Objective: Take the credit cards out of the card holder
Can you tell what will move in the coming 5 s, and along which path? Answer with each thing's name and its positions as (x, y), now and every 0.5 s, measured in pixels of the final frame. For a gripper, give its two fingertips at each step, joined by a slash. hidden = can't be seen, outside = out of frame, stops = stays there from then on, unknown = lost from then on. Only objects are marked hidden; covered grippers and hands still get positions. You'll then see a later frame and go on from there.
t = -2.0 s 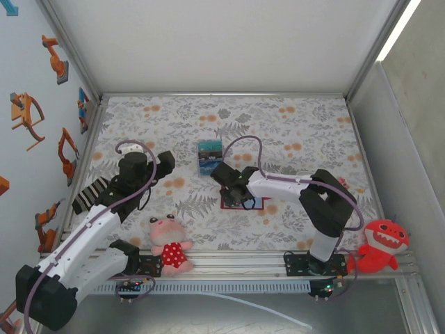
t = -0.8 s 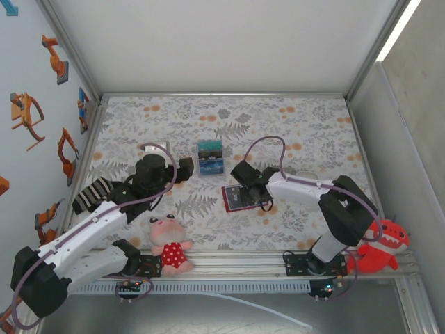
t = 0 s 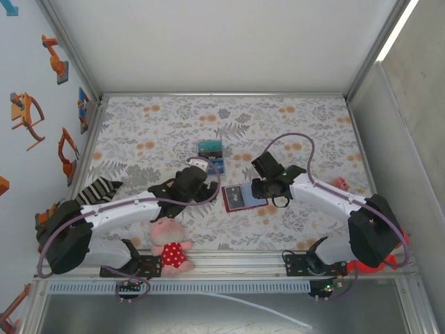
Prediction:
robot's left gripper: (191, 175)/(214, 182) (205, 184)/(226, 194) (205, 187)/(227, 196) (206, 187)/(227, 196) (205, 187)/(226, 197) (204, 187)/(225, 197) (203, 186)/(224, 196) (203, 186)/(224, 196) (202, 185)/(223, 195) (205, 180)/(226, 191) (210, 180)/(230, 192)
robot's right gripper: (257, 191)/(264, 190) (249, 191)/(253, 191) (244, 193)/(247, 193) (242, 194)/(245, 194) (243, 195)/(245, 196) (241, 196)/(243, 196) (241, 196)/(241, 196) (245, 197)/(246, 197) stops

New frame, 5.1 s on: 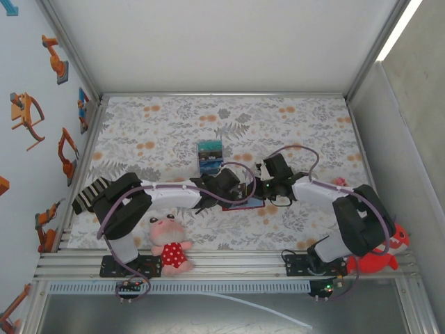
black VIP card: (239, 192) (240, 192) (243, 191) (247, 188) (243, 180) (237, 184) (231, 188) (224, 189) (215, 178) (212, 168) (214, 168)
robot's left gripper: (210, 181)/(230, 192) (209, 181)/(230, 192) (209, 181)/(230, 192) (206, 174)/(228, 185) (193, 158)/(217, 166) (201, 159)/(219, 175) (213, 180)/(217, 187) (218, 188)/(218, 188) (204, 177)/(204, 177) (204, 168)/(204, 168) (204, 165)/(207, 167)
robot's right gripper: (247, 193)/(248, 193) (241, 192)/(244, 193) (247, 193)/(247, 193) (252, 189)/(252, 189) (245, 179)/(245, 179) (231, 179)/(231, 179) (227, 190)/(227, 189) (226, 190)/(228, 186) (228, 186)/(233, 177) (221, 171)/(223, 164) (220, 168)/(220, 168)

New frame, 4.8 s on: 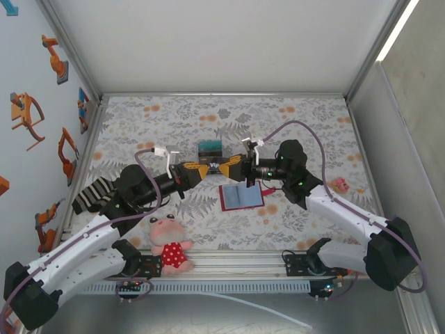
black VIP card: (213, 166) (216, 172) (220, 177) (220, 178) (218, 172) (213, 160) (209, 148) (211, 150) stops
robot's left gripper: (206, 166)/(206, 166) (198, 160)/(207, 172) (208, 163)/(215, 175) (219, 173)/(219, 174) (219, 169)/(219, 169) (210, 158)/(210, 158) (209, 146)/(209, 146) (214, 147)/(214, 147) (214, 149)/(214, 149) (213, 149)/(214, 153) (211, 144)/(213, 150)
robot's right gripper: (220, 167)/(220, 166) (223, 173)/(223, 173) (226, 179)/(226, 179) (226, 180)/(226, 180) (225, 181)/(229, 172) (229, 174)/(243, 161) (241, 165)/(261, 158) (248, 164)/(271, 161) stops

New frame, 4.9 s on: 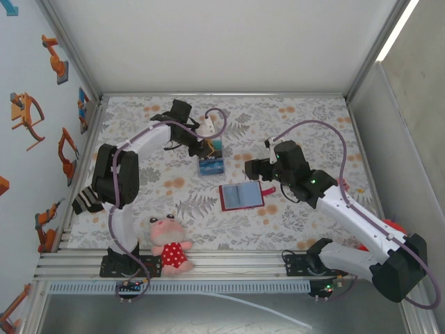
red card holder: (241, 196) (241, 196) (241, 196) (241, 196) (241, 196) (241, 197) (240, 198) (235, 201) stops
robot's left gripper: (212, 148)/(213, 152) (198, 131)/(210, 150) (170, 143)/(192, 152) (159, 155)/(181, 158) (158, 159)/(179, 159) (158, 159)/(179, 159) (158, 160)/(179, 160) (165, 159)/(187, 163) (167, 157)/(190, 162) (171, 157)/(195, 165) (172, 159)/(196, 170)
robot's right gripper: (249, 164)/(271, 161) (250, 172)/(265, 171) (236, 189)/(245, 187) (229, 197)/(234, 196) (224, 201)/(235, 196) (226, 203)/(236, 199) (228, 201)/(235, 198) (227, 205)/(231, 203) (227, 202)/(233, 200) (235, 200)/(241, 197) (242, 198)/(249, 197)

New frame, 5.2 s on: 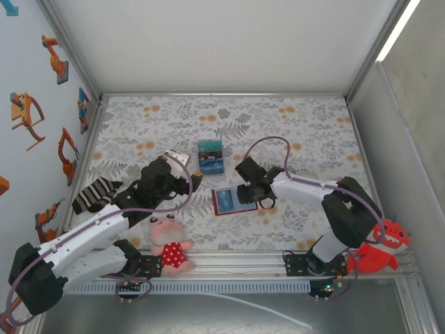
robot's left gripper: (173, 159)/(196, 171) (181, 162)/(203, 176) (195, 175)/(211, 193) (203, 181)/(216, 201) (206, 180)/(218, 200) (207, 179)/(220, 199) stops
robot's right gripper: (243, 197)/(251, 195) (248, 190)/(254, 189) (237, 196)/(242, 196) (230, 195)/(234, 195) (229, 197)/(233, 197) (229, 198)/(234, 198) (231, 200)/(235, 200) (233, 201)/(237, 201) (233, 201)/(236, 202) (236, 201)/(237, 202) (236, 199)/(237, 199)

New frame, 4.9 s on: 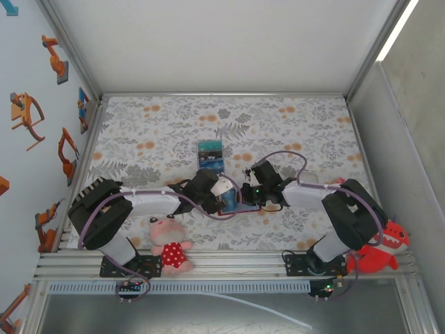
blue credit card: (229, 199) (229, 199) (229, 199) (232, 199) (234, 199) (237, 198) (238, 199) (238, 199) (239, 196) (237, 184) (228, 176)
robot's left gripper: (210, 179)/(222, 200) (210, 180)/(221, 200) (210, 180)/(221, 200) (210, 180)/(222, 200) (210, 179)/(222, 199) (214, 176)/(226, 196) (217, 179)/(228, 199) (217, 179)/(228, 199) (217, 175)/(229, 196) (196, 155)/(216, 171) (180, 153)/(200, 164)
robot's right gripper: (237, 199)/(237, 199) (232, 198)/(234, 199) (233, 198)/(234, 198) (236, 197)/(237, 197) (241, 197)/(242, 197) (242, 196)/(242, 196) (243, 196)/(245, 197) (237, 195)/(240, 196) (241, 196)/(241, 196) (240, 184)/(240, 184) (230, 176)/(230, 176)

